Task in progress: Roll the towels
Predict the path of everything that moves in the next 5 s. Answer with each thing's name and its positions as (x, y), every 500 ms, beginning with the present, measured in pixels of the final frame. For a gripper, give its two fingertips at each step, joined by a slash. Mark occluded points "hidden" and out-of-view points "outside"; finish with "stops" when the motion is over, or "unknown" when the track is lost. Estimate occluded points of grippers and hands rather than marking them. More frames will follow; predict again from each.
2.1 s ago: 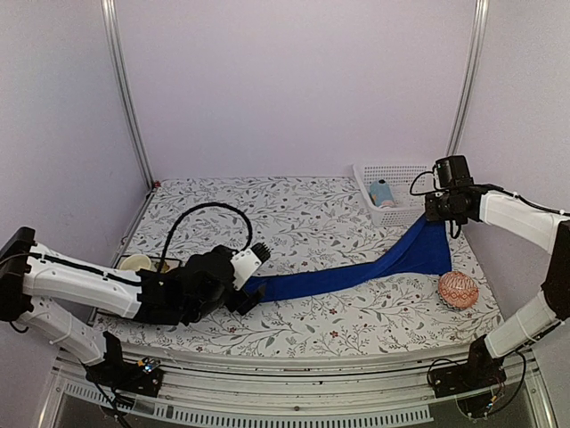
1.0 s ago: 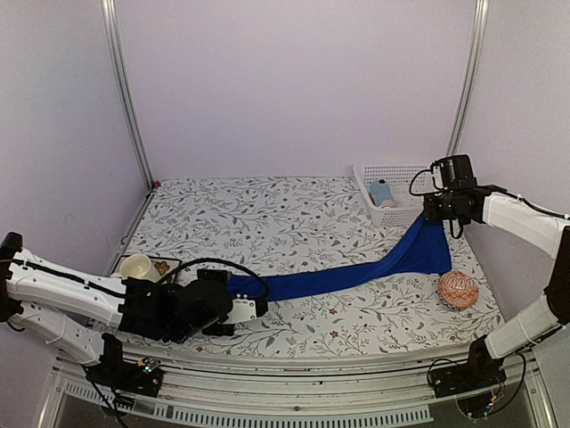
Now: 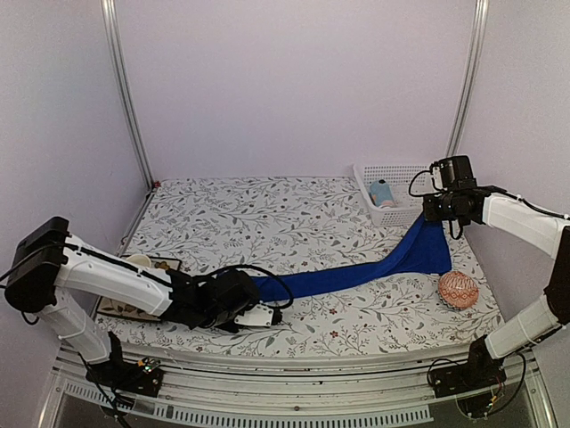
dark blue towel: (365, 265) (365, 265) (365, 265) (338, 244) (311, 223) (313, 240) (307, 266) (307, 261) (307, 256) (307, 263) (307, 270)
robot's left gripper: (246, 295)/(243, 311) (246, 298)/(245, 308) (241, 304)/(241, 304) (238, 257)/(238, 257) (174, 184)/(174, 184) (162, 186)/(162, 186) (196, 214)/(196, 214) (203, 211)/(203, 211) (196, 208)/(196, 208) (187, 212)/(187, 212) (196, 230)/(196, 230)
robot's right gripper: (432, 207)/(433, 207) (432, 207)/(433, 207) (431, 206)/(432, 206) (435, 204)/(436, 204) (462, 184)/(462, 184) (473, 175)/(473, 175) (426, 219)/(427, 219) (422, 215)/(423, 215) (421, 212)/(421, 212) (425, 226)/(425, 226) (431, 241)/(431, 241)

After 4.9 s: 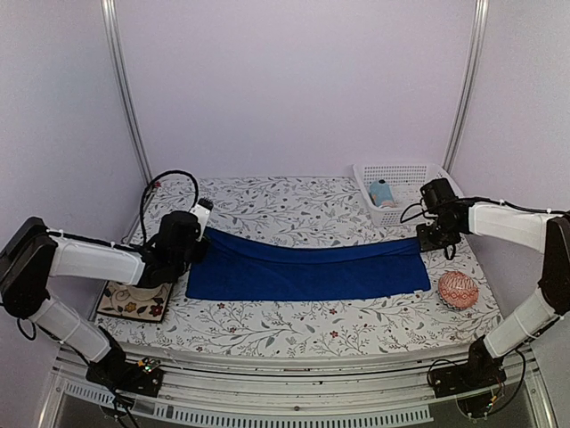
robot's left gripper: (195, 229)/(196, 229) (189, 234)/(189, 234) (193, 243)/(193, 243) (194, 253)/(194, 253) (191, 256)/(191, 256) (183, 255)/(184, 255) (189, 258)/(190, 259) (185, 256)/(195, 262) (171, 228)/(208, 241) (161, 223)/(197, 230) (180, 245)/(208, 248)
robot's right gripper: (430, 241)/(431, 241) (437, 237)/(438, 237) (432, 252)/(433, 251) (431, 260)/(432, 260) (429, 263)/(430, 262) (425, 255)/(427, 254) (431, 254)/(433, 253) (433, 247)/(440, 246) (419, 237)/(436, 235) (415, 233)/(431, 231) (412, 238)/(428, 238)

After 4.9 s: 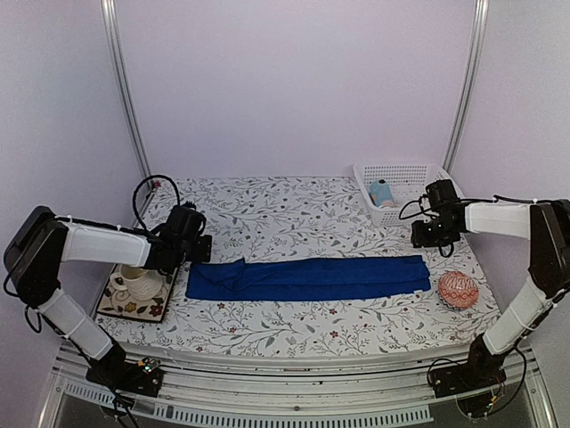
dark blue towel: (307, 279) (307, 279) (307, 279) (307, 279) (307, 279) (307, 279) (307, 279) (307, 279) (307, 279) (308, 273) (309, 264)
white plastic basket: (408, 193) (404, 186) stops
robot's left gripper: (175, 241)/(205, 244) (185, 245)/(213, 246) (186, 248)/(213, 250) (188, 262)/(214, 261) (191, 270)/(214, 270) (198, 269)/(222, 270) (196, 260)/(215, 259) (189, 266)/(209, 265) (189, 267)/(204, 266) (200, 265)/(200, 265) (204, 252)/(204, 252)
robot's right gripper: (413, 239)/(429, 239) (405, 214)/(420, 215) (400, 221)/(416, 221) (404, 250)/(422, 250) (410, 251)/(427, 253) (410, 257)/(424, 259) (411, 256)/(420, 257) (410, 255)/(419, 256) (407, 257)/(417, 258) (410, 258)/(412, 259) (413, 247)/(413, 247)

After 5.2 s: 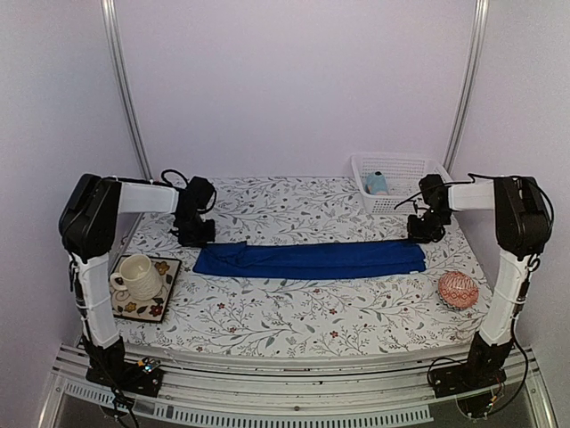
robot's left gripper: (203, 246)/(203, 246) (189, 246)/(209, 243) (197, 208)/(224, 203) (231, 229)/(255, 232) (238, 238)/(252, 241) (238, 243)/(247, 245) (239, 241)/(239, 241) (220, 236)/(220, 236) (205, 258)/(205, 258) (191, 263)/(205, 261) (184, 260)/(199, 258)
robot's right gripper: (414, 240)/(414, 241) (409, 235)/(422, 237) (411, 226)/(425, 228) (409, 227)/(422, 230) (407, 230)/(420, 233) (407, 229)/(420, 231) (406, 228)/(419, 231) (404, 230)/(417, 233) (405, 238)/(418, 241) (409, 239)/(423, 242) (412, 242)/(420, 243)

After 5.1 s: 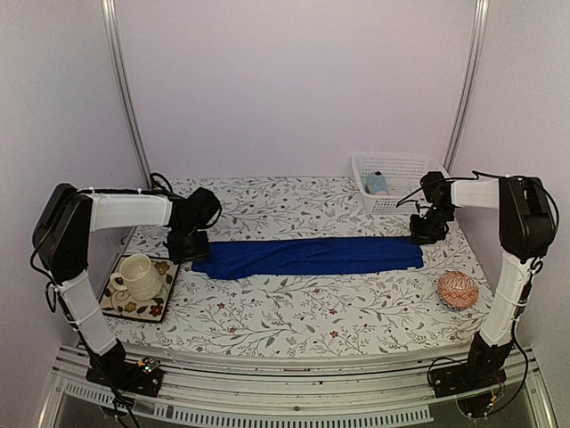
robot's left gripper: (183, 261)/(198, 258) (184, 259)/(199, 257) (185, 259)/(200, 257) (186, 258)/(201, 256) (183, 257)/(198, 255) (184, 251)/(197, 248) (195, 248)/(207, 243) (197, 260)/(209, 255) (203, 268)/(208, 266) (204, 259)/(204, 259) (192, 209)/(192, 209)
robot's right gripper: (414, 242)/(419, 242) (416, 242)/(417, 242) (416, 241)/(419, 242) (416, 243)/(418, 244) (419, 238)/(419, 239) (420, 247)/(421, 247) (418, 255)/(419, 255) (419, 254)/(420, 254) (420, 251)/(421, 251) (421, 248)/(421, 249) (422, 219)/(423, 219)

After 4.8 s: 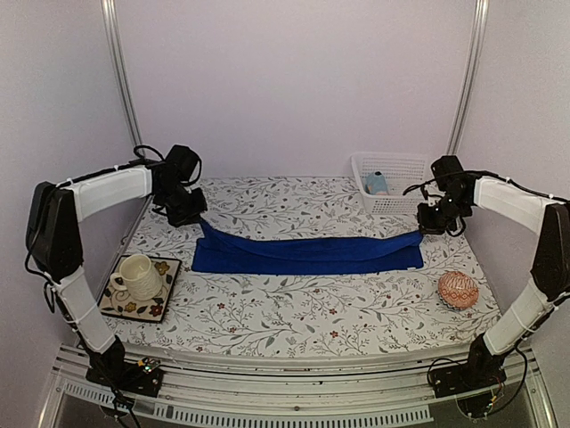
dark blue towel: (307, 254) (307, 243) (306, 235) (306, 235) (306, 248) (306, 252) stops
robot's left gripper: (198, 220)/(198, 220) (190, 200)/(190, 200) (196, 193)/(196, 193) (195, 197)/(195, 197) (192, 225)/(192, 225) (195, 233)/(195, 233) (194, 238)/(194, 238) (192, 240)/(192, 240) (192, 248)/(192, 248) (192, 254)/(192, 254) (192, 258)/(192, 258)
robot's right gripper: (421, 231)/(422, 231) (426, 204)/(426, 204) (422, 195)/(422, 195) (423, 196)/(423, 196) (420, 217)/(420, 217) (422, 233)/(422, 233) (423, 241)/(423, 241) (426, 248)/(426, 248) (430, 250)/(430, 250) (430, 255)/(430, 255) (429, 259)/(429, 259)

